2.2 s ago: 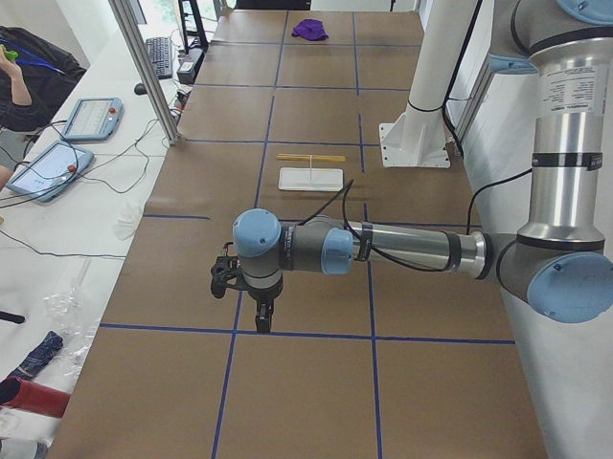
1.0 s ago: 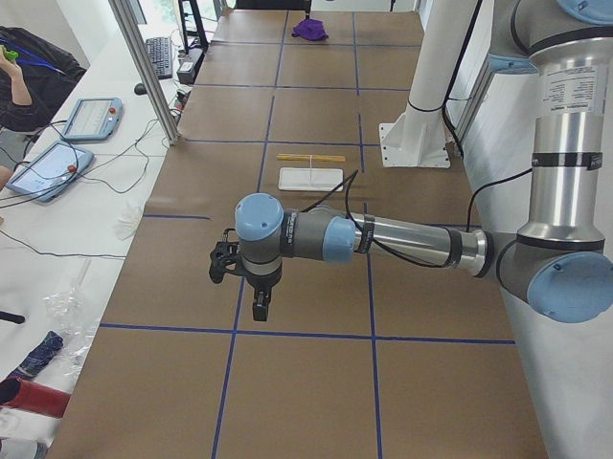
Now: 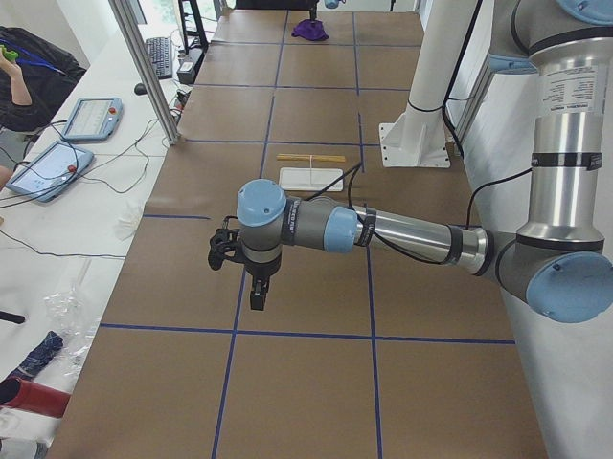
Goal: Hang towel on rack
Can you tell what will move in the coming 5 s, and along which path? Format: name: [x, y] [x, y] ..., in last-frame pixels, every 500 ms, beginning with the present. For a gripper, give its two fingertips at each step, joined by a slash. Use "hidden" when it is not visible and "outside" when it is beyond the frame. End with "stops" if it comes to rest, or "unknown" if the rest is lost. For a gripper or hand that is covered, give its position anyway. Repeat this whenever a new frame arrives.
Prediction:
purple towel: [309, 30] [309, 30] [309, 30] [309, 30] [308, 30] [306, 30] [303, 30] [285, 20] [265, 10] [259, 16] [270, 46]
robot's left gripper: [260, 305]/[267, 272] [260, 305]/[267, 272] [260, 305]/[267, 271] [260, 304]/[267, 271] [259, 304]/[266, 271] [258, 302]/[265, 270] [257, 301]/[264, 268] [252, 289]/[261, 257] [231, 264]/[246, 235] [218, 229]/[231, 200] [227, 196]/[234, 166]
robot's right gripper: [314, 31]/[315, 24] [314, 31]/[315, 24] [315, 33]/[317, 25] [316, 34]/[317, 26] [317, 34]/[318, 30] [315, 33]/[315, 32] [303, 25]/[303, 24] [283, 1]/outside outside [245, 16]/[245, 15] [260, 37]/[259, 37]

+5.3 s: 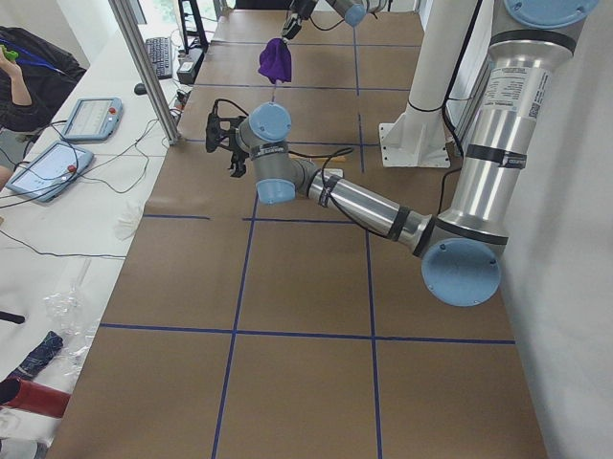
purple towel: [276, 61] [290, 68] [304, 74] [311, 77] [311, 76] [312, 75] [312, 74] [313, 73] [313, 73] [310, 93] [308, 113]
robot's left gripper: [231, 170]/[234, 140] [253, 130]/[254, 102] [270, 114]/[265, 87] [282, 101]/[275, 75] [293, 99]/[286, 74] [297, 97]/[291, 71] [299, 94]/[293, 71] [297, 86]/[296, 80] stops
robot's right gripper: [278, 50]/[278, 49] [311, 72]/[310, 72] [317, 70]/[315, 69] [316, 64]/[315, 64] [316, 64]/[314, 64] [315, 62]/[314, 62] [315, 62]/[314, 62] [315, 62]/[314, 62] [316, 60]/[313, 60] [323, 56]/[311, 56] [328, 49]/[315, 49]

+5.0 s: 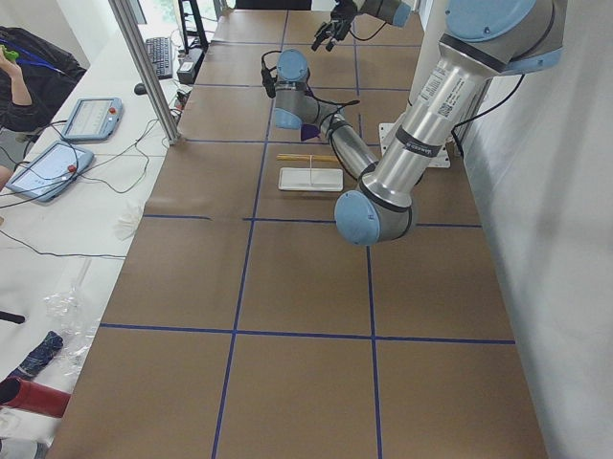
purple towel: [307, 113] [309, 106] [312, 100] [319, 108] [326, 116] [325, 132] [319, 152] [312, 159] [307, 166] [307, 172] [307, 171]
robot's left gripper: [299, 83]/[299, 82] [299, 76]/[299, 75] [309, 63]/[308, 62] [324, 70]/[324, 69] [323, 86]/[323, 85] [318, 110]/[318, 109] [310, 134]/[310, 134] [299, 156]/[298, 155] [296, 175]/[295, 174] [297, 191]/[294, 182] [295, 198]/[291, 181]
robot's right gripper: [328, 50]/[314, 49] [322, 31]/[310, 27] [306, 11]/[297, 1] [311, 9]/outside [319, 13]/[315, 4] [319, 16]/[316, 7] [310, 18]/[308, 9] [307, 18]/[304, 9] stops

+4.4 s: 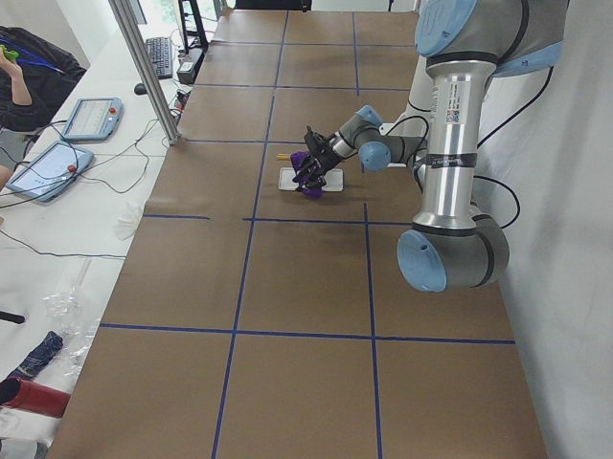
robot's left gripper: [296, 190]/[294, 183] [298, 197]/[293, 180] [274, 202]/[277, 186] [247, 229]/[257, 212] [231, 273]/[246, 250] [251, 322]/[262, 290] [272, 334]/[278, 300] [268, 333]/[273, 298] [264, 335]/[269, 299] stops

